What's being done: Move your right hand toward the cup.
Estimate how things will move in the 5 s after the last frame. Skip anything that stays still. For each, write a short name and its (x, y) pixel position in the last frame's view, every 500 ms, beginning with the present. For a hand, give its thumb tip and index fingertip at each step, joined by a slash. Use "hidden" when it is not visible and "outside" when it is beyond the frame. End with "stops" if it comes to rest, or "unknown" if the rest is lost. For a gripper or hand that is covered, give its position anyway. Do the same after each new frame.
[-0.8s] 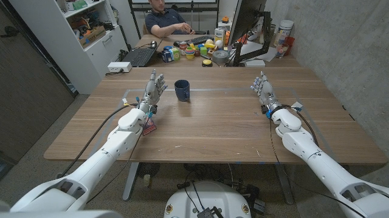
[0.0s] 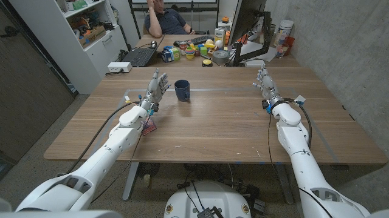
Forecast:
left robot hand: (157, 68)/(165, 74) (155, 69)/(164, 74) (154, 69)/(162, 74) (152, 68)/(161, 73) (151, 68)/(160, 73) (150, 68)/(159, 73) (149, 69)/(157, 74) (147, 70)/(156, 75) stops
right robot hand: (263, 65)/(259, 70) (250, 63)/(254, 54) (240, 46)/(247, 40) (223, 39)/(230, 32) (203, 44)/(210, 31) (186, 55)/(191, 36) (175, 67)/(177, 45) (168, 78)/(166, 56) (169, 84)/(167, 65) (171, 89)/(167, 72) (172, 91)/(168, 76)

